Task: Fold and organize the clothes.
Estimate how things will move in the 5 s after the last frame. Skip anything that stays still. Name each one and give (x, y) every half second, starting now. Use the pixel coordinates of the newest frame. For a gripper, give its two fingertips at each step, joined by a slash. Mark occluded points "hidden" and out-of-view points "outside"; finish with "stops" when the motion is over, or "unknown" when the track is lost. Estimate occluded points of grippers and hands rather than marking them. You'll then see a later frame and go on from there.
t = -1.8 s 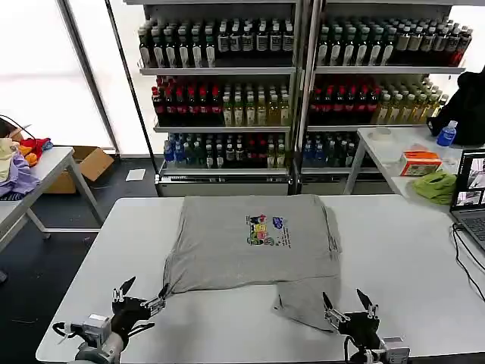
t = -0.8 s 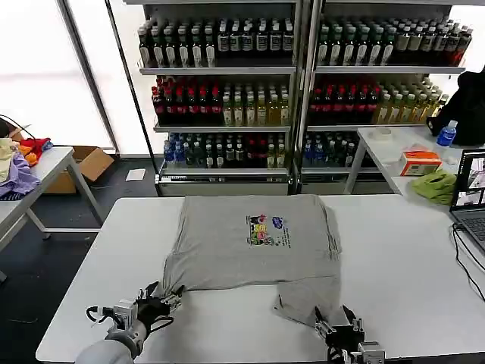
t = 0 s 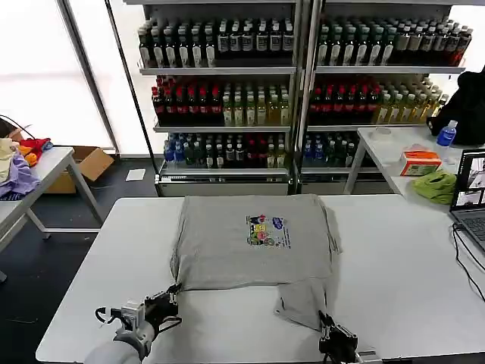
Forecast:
gray printed shirt: (257, 249) (257, 254) (255, 261) (255, 251) (252, 236) stops
robot's left gripper: (182, 284)/(182, 284) (175, 291)/(175, 291) (170, 303)/(170, 303) (177, 269)/(177, 269) (177, 238)/(190, 240) (162, 233)/(185, 236) (153, 229)/(178, 233) (162, 245)/(186, 249) (164, 253)/(188, 256) (175, 260)/(176, 260) (173, 260)/(173, 260)
robot's right gripper: (321, 308)/(321, 308) (323, 324)/(323, 324) (318, 308)/(318, 308) (318, 258)/(318, 258) (295, 231)/(319, 232) (290, 227)/(313, 225) (309, 232)/(334, 231) (317, 247)/(343, 247) (323, 260)/(323, 260) (325, 264)/(325, 264) (322, 265)/(322, 265)

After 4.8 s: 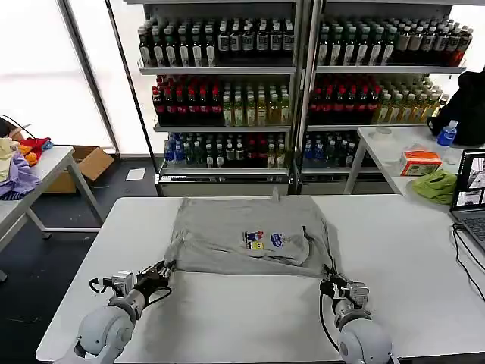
gray printed shirt: (252, 237) (250, 238) (252, 260) (253, 281) (253, 284) stops
robot's left gripper: (173, 260)/(173, 261) (172, 264)/(172, 264) (168, 286)/(168, 286) (143, 315)/(170, 319) (130, 314)/(160, 321) (123, 268)/(151, 277) (155, 240)/(177, 248) (167, 231)/(186, 237) (178, 241)/(178, 241) (182, 247)/(182, 247) (182, 241)/(183, 241)
robot's right gripper: (324, 264)/(324, 264) (319, 268)/(319, 268) (333, 291)/(333, 291) (329, 317)/(358, 315) (342, 300)/(372, 298) (324, 239)/(348, 234) (303, 214)/(323, 209) (293, 216)/(311, 212) (297, 217)/(297, 217) (295, 220)/(295, 220) (298, 216)/(298, 216)

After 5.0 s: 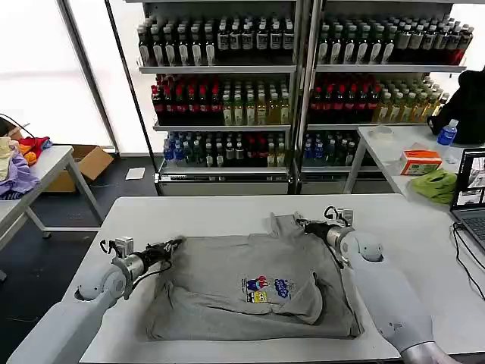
gray printed shirt: (253, 285) (253, 288) (253, 290) (257, 300) (258, 305) (258, 305) (258, 305) (258, 305) (254, 303) (214, 298) (150, 284)
robot's left gripper: (182, 241)/(183, 241) (177, 233)/(178, 233) (176, 239)/(176, 239) (167, 267)/(181, 272) (150, 287)/(175, 297) (138, 289)/(165, 295) (148, 293)/(175, 295) (166, 301)/(166, 301) (168, 296)/(168, 296) (127, 278)/(127, 278) (62, 250)/(62, 250)
robot's right gripper: (298, 216)/(298, 216) (306, 211)/(306, 211) (325, 228)/(325, 228) (334, 272)/(334, 272) (338, 281)/(359, 285) (362, 259)/(389, 257) (366, 257)/(393, 254) (375, 251)/(401, 251) (376, 248)/(401, 250) (384, 241)/(408, 245) (381, 242)/(404, 246)

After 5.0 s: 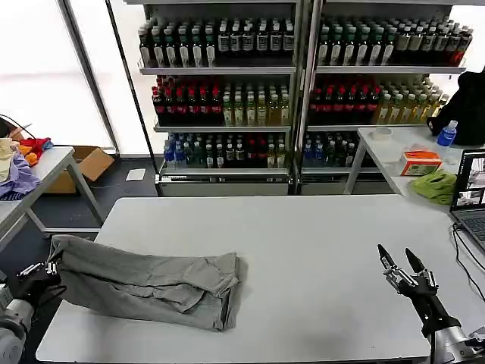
gray printed shirt: (150, 284) (171, 287) (183, 290) (191, 292) (191, 292) (192, 292) (193, 291) (195, 291) (161, 281) (93, 266) (112, 261)
robot's left gripper: (62, 250)/(62, 250) (124, 237)/(124, 237) (191, 261)/(191, 261) (205, 267)/(229, 269) (201, 245)/(224, 243) (148, 262)/(172, 259) (146, 278)/(160, 275) (161, 281)/(161, 281) (124, 263)/(124, 263) (36, 239)/(36, 239) (110, 229)/(111, 229)
robot's right gripper: (381, 242)/(404, 246) (383, 249)/(407, 253) (383, 253)/(408, 257) (381, 256)/(406, 259) (376, 255)/(401, 258) (372, 257)/(398, 259) (376, 257)/(402, 260) (377, 257)/(403, 260) (375, 254)/(401, 257) (371, 251)/(395, 254) (371, 251)/(396, 254)

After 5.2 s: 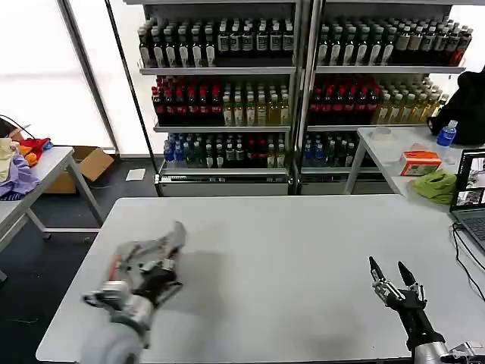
gray printed shirt: (144, 262) (206, 274) (231, 279) (231, 279) (239, 279) (252, 279) (268, 278) stops
robot's left gripper: (170, 245)/(178, 244) (270, 259)/(296, 261) (225, 229)/(249, 231) (151, 226)/(176, 225) (117, 228)/(143, 223) (102, 231)/(129, 224) (101, 232)/(127, 225) (100, 232)/(126, 226) (98, 238)/(123, 231) (102, 239)/(128, 232) (111, 246)/(138, 241)
robot's right gripper: (371, 255)/(395, 259) (341, 266)/(365, 268) (293, 269)/(315, 269) (271, 275)/(271, 275) (270, 277)/(270, 277) (291, 268)/(291, 268) (300, 263)/(323, 258) (280, 250)/(303, 242) (255, 255)/(278, 248) (257, 251)/(281, 244) (297, 234)/(324, 229)

